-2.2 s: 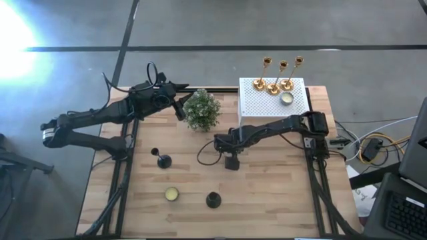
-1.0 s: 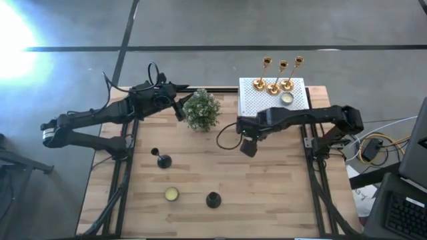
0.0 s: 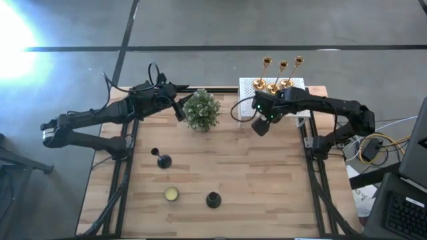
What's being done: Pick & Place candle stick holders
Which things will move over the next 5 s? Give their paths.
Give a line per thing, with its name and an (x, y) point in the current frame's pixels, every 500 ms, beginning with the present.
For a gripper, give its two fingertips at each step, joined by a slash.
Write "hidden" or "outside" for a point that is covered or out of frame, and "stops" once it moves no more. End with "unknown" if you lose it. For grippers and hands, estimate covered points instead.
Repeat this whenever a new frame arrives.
robot's right gripper: (261, 125)/(269, 118) (265, 115)/(275, 109) (269, 110)/(279, 106) (269, 108)/(280, 105) stops

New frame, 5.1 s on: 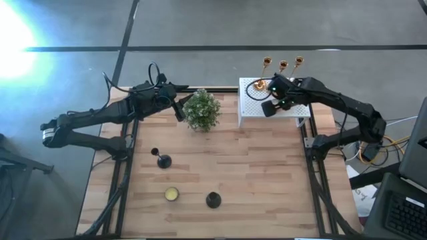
black candlestick holder: (213, 199) (213, 199) (213, 199) (213, 199) (213, 199) (213, 199) (213, 199) (218, 192) (226, 182) (248, 161) (271, 135)
robot's right gripper: (269, 109)/(283, 104) (271, 107)/(283, 101) (263, 140)/(263, 125) (253, 174)/(252, 160) (238, 191)/(237, 180) (222, 200)/(222, 189) (217, 204)/(216, 193) (210, 200)/(209, 193) (221, 180)/(221, 180) (246, 161)/(246, 161) (272, 130)/(273, 129)

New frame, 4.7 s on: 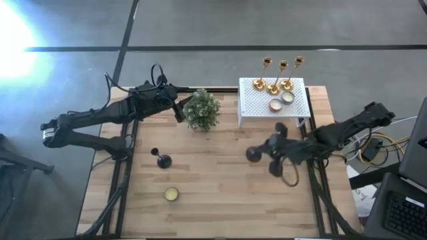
black candlestick holder: (258, 153) (280, 123) (296, 105) (303, 105) stops
robot's right gripper: (257, 149)/(257, 149) (280, 119)/(280, 119) (297, 100)/(297, 99) (304, 100)/(304, 100) (300, 97)/(301, 97) (301, 97)/(301, 97) (302, 100)/(302, 100) (303, 97)/(303, 97) (302, 97)/(302, 97) (302, 97)/(302, 97) (298, 98)/(305, 98)

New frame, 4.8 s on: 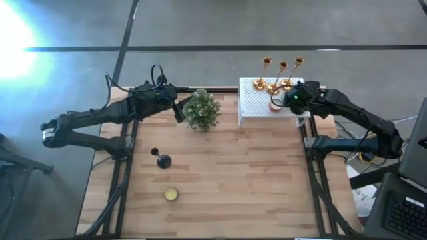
robot's right gripper: (300, 98)/(303, 99) (296, 99)/(306, 99) (295, 105)/(305, 106) (282, 132)/(288, 128) (257, 164)/(260, 157) (236, 159)/(237, 150) (260, 140)/(260, 132) (265, 148)/(265, 140) stops

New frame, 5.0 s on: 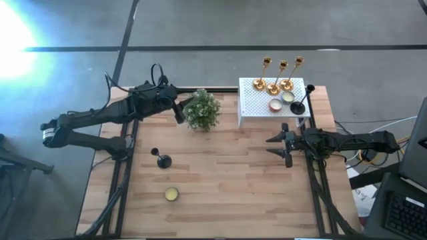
robot's left gripper: (189, 90)/(193, 97) (186, 107)/(188, 114) (164, 122)/(167, 127) (157, 137)/(160, 142) (164, 167)/(165, 173) (177, 176)/(179, 184) (175, 180)/(180, 195) (173, 184)/(177, 198) (170, 186)/(175, 200) (168, 189)/(173, 202) (166, 191)/(172, 204)

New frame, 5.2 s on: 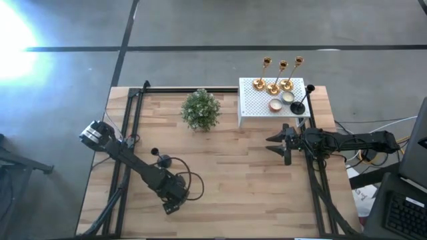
robot's left gripper: (165, 190)/(170, 203) (165, 186)/(170, 199) (162, 181)/(168, 194) (153, 186)/(160, 201) (154, 189)/(160, 204) (163, 185)/(169, 200) (164, 187)/(169, 202) (163, 188)/(167, 203) (162, 186)/(166, 201) stops

